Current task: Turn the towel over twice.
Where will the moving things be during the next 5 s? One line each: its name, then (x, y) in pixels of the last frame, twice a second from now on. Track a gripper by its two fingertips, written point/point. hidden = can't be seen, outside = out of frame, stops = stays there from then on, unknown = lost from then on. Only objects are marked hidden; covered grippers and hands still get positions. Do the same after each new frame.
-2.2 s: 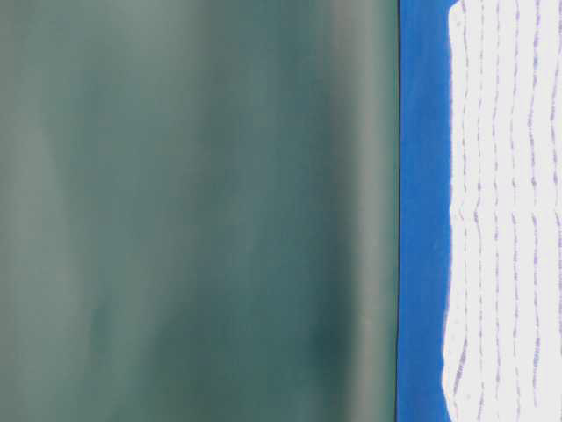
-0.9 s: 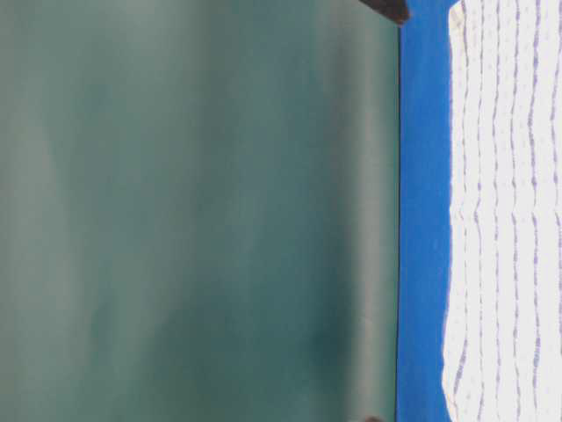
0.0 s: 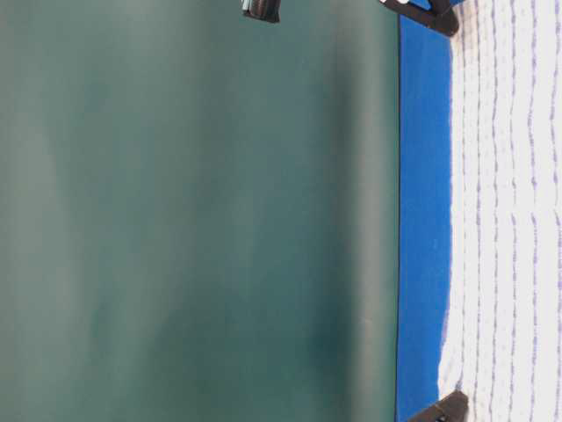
white towel with blue stripes: (508, 213) (496, 216) (434, 222) (373, 220) (314, 216) (338, 212) (433, 216) (504, 217) (508, 212) stops
left gripper: (466, 397)/(460, 393) (422, 383)/(416, 378) (309, 366)/(304, 363) (237, 364)/(231, 361) (179, 365)/(171, 362) (214, 396)/(205, 391) outside outside outside outside outside
right gripper: (457, 30)/(452, 35) (425, 40)/(420, 45) (331, 53)/(327, 59) (253, 50)/(248, 55) (182, 42)/(176, 48) (194, 17)/(187, 22) outside outside outside outside outside

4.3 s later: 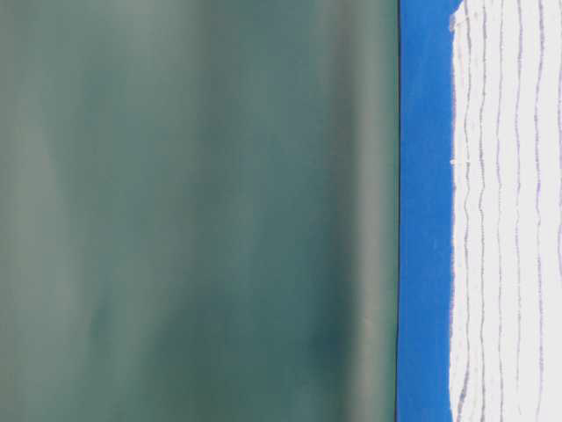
white towel with blue stripes: (508, 213) (508, 213) (508, 213) (508, 213) (508, 213) (508, 213) (508, 213) (503, 214) (473, 215) (411, 212) (336, 210)
left gripper: outside outside outside outside outside (413, 405)/(385, 405) (455, 401)/(434, 402) (449, 399)/(442, 393) (382, 389)/(375, 385) (280, 373)/(273, 369) (208, 377)/(200, 372)
right gripper: outside outside outside outside (332, 9)/(326, 13) (430, 27)/(424, 33) (463, 40)/(457, 46) (454, 43)/(449, 49) (409, 37)/(404, 43) (305, 42)/(300, 48) (217, 48)/(211, 53)

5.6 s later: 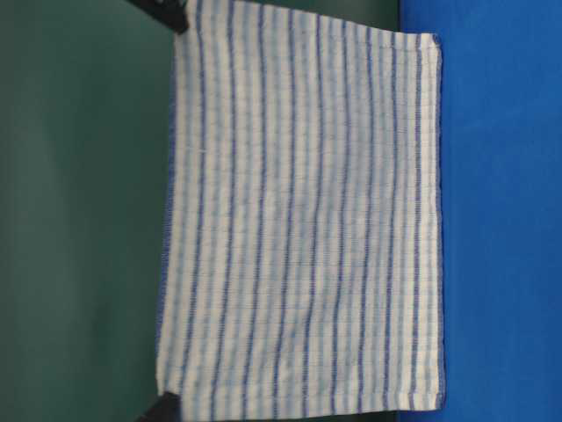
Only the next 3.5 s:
white towel with blue stripes: (305, 216) (388, 210) (469, 210) (507, 212) stops

